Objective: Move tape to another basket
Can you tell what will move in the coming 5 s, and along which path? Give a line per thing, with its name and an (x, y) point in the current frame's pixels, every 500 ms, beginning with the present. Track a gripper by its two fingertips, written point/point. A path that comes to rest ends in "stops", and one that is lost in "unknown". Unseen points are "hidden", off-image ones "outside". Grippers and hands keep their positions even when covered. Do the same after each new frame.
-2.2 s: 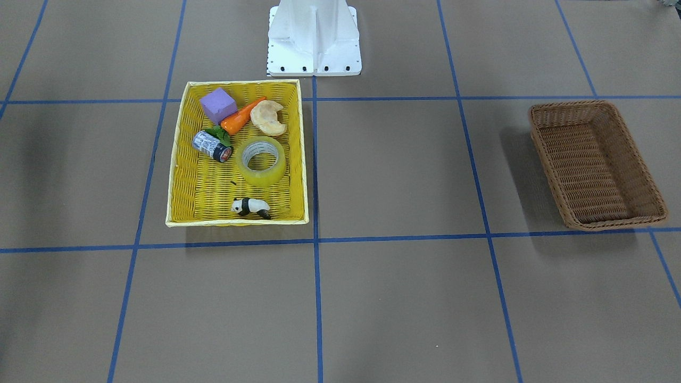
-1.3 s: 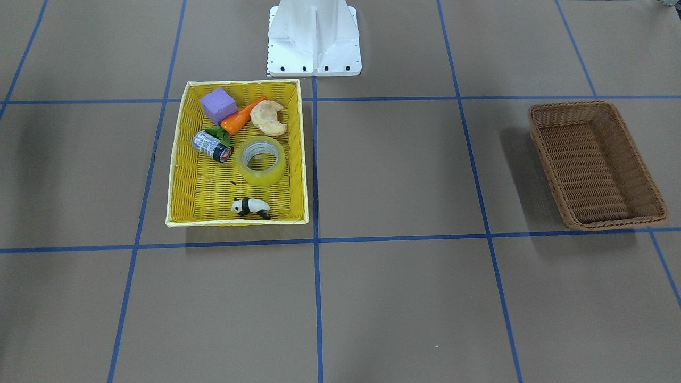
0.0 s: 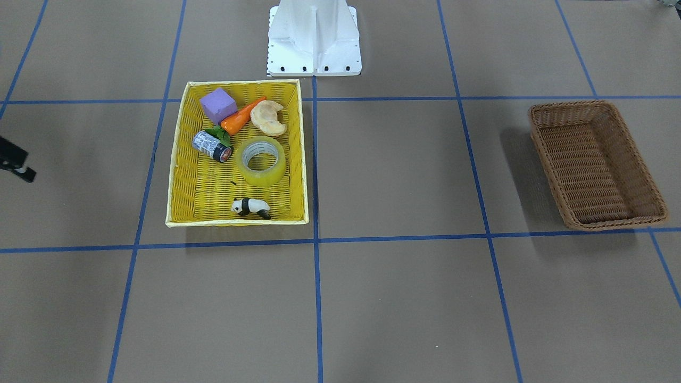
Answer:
yellow tape roll: (262, 161) (262, 161) (262, 161) (262, 161) (262, 161) (262, 161) (262, 161) (262, 161) (259, 159) (258, 155) (287, 133)
robot's left gripper: outside outside outside outside outside outside outside outside outside outside (641, 167)/(610, 163)
robot's right gripper: (35, 178)/outside (176, 159)/(134, 164) (247, 140)/(212, 152) (247, 157)/(220, 170) (250, 156)/(225, 170) (249, 159)/(228, 172) (251, 162)/(230, 176) (254, 169)/(238, 180) (243, 174)/(236, 179) (240, 164)/(232, 169) (279, 127)/(272, 133)

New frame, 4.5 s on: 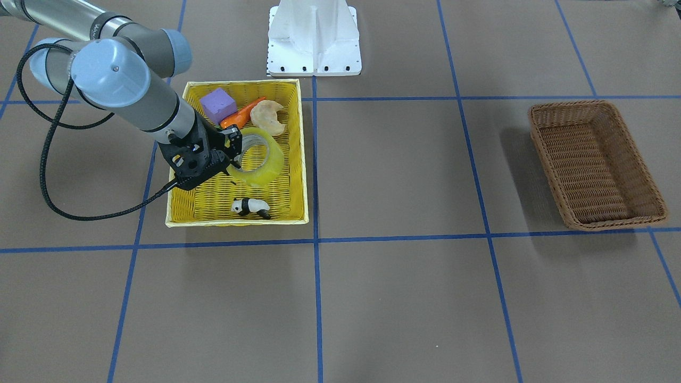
yellow tape roll: (256, 156) (286, 135) (315, 113) (344, 91) (353, 79) (361, 68) (368, 61) (378, 61) (402, 70) (452, 92) (553, 140)
robot's left gripper: outside (647, 167)/(615, 162) (551, 160)/(530, 152) (463, 126)/(450, 109) (408, 82)/(409, 57) (392, 66)/(397, 38) (373, 53)/(380, 26) (368, 45)/(371, 34) (374, 46)/(376, 38) (467, 86)/(471, 79) (568, 143)/(569, 137)
robot's right gripper: (238, 166)/(230, 171) (277, 129)/(270, 135) (302, 112)/(295, 118) (329, 102)/(323, 108) (337, 93)/(334, 99) (349, 75)/(346, 81) (358, 74)/(356, 80) (362, 70)/(357, 79) (356, 59)/(345, 87) (303, 115)/(288, 144) (229, 169)/(204, 191)

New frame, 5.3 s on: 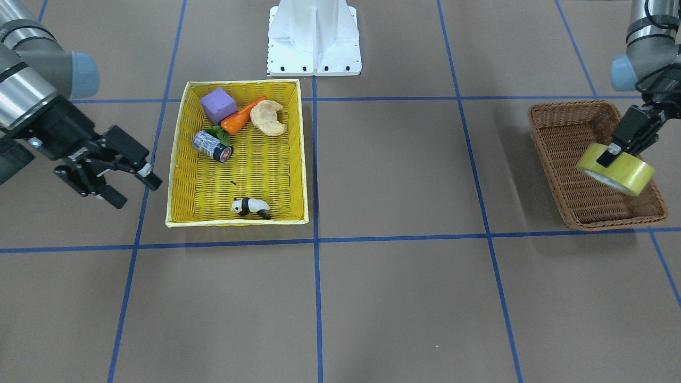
yellow tape roll: (615, 170) (614, 168) (612, 166) (611, 164) (599, 163) (586, 163) stops
robot's left gripper: (604, 169)/(601, 166) (632, 175)/(626, 175) (620, 170)/(614, 172) (596, 169)/(589, 170) (573, 164)/(566, 166) (577, 162)/(561, 165) (617, 164)/(584, 164) outside/(670, 161) outside outside outside
robot's right gripper: (158, 188)/(126, 205) (45, 205)/outside (8, 190)/outside (7, 188)/outside (9, 185)/outside (14, 184)/outside (17, 183)/outside outside outside outside outside

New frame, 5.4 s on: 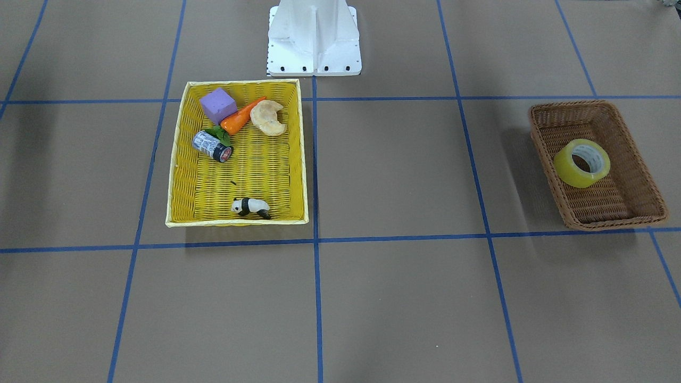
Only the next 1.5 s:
robot's left gripper: outside outside outside outside/(675, 127)

